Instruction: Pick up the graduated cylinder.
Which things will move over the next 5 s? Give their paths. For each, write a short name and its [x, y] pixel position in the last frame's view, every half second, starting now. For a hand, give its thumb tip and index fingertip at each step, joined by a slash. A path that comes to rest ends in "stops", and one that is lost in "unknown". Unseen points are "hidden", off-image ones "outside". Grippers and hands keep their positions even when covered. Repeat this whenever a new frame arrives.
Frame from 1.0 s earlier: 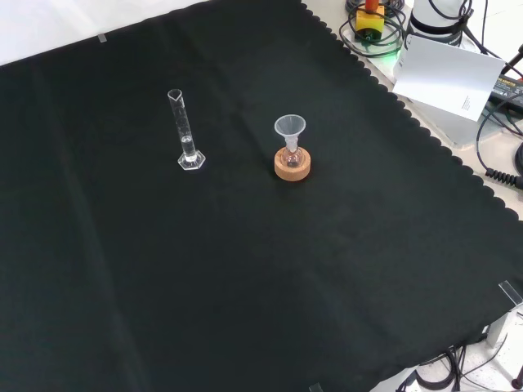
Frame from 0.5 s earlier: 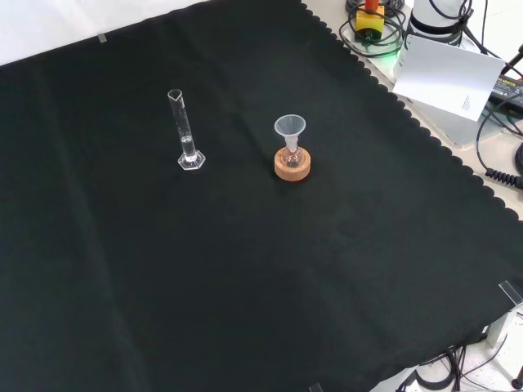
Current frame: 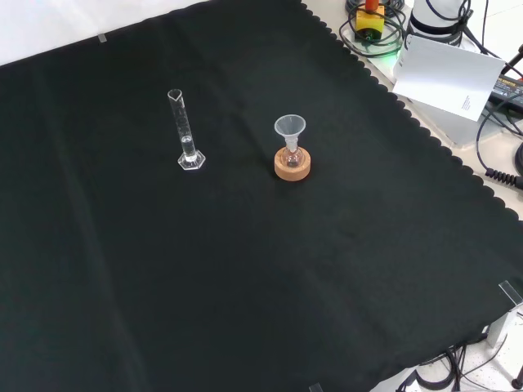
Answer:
five-fingered robot hand: outside outside outside [207, 41]/[148, 30] [197, 49]/[137, 35] [195, 75]/[136, 62] [193, 91]/[137, 84] [198, 104]/[144, 98] [202, 112]/[149, 110] [201, 115]/[152, 115] [200, 118]/[151, 118]

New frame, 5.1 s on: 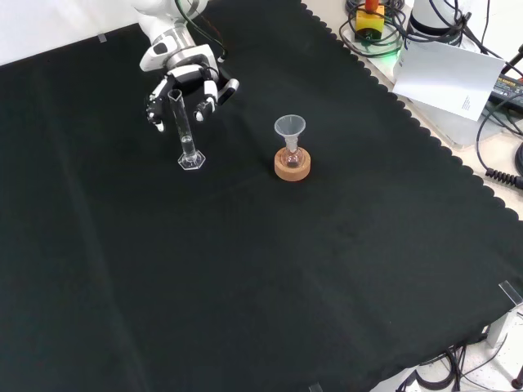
glass graduated cylinder: [185, 133] [185, 133] [185, 133] [185, 133] [185, 133] [185, 133] [185, 133] [182, 133] [183, 133] [186, 126] [196, 112]
five-fingered robot hand: [199, 118]/[151, 118] [199, 122]/[152, 123] [199, 125]/[154, 128] [198, 127]/[153, 131] [197, 128]/[155, 132] [196, 127]/[157, 132] [195, 128]/[159, 133] [192, 130]/[161, 136] [194, 132]/[169, 135] [198, 127]/[174, 129] [208, 114]/[185, 116]

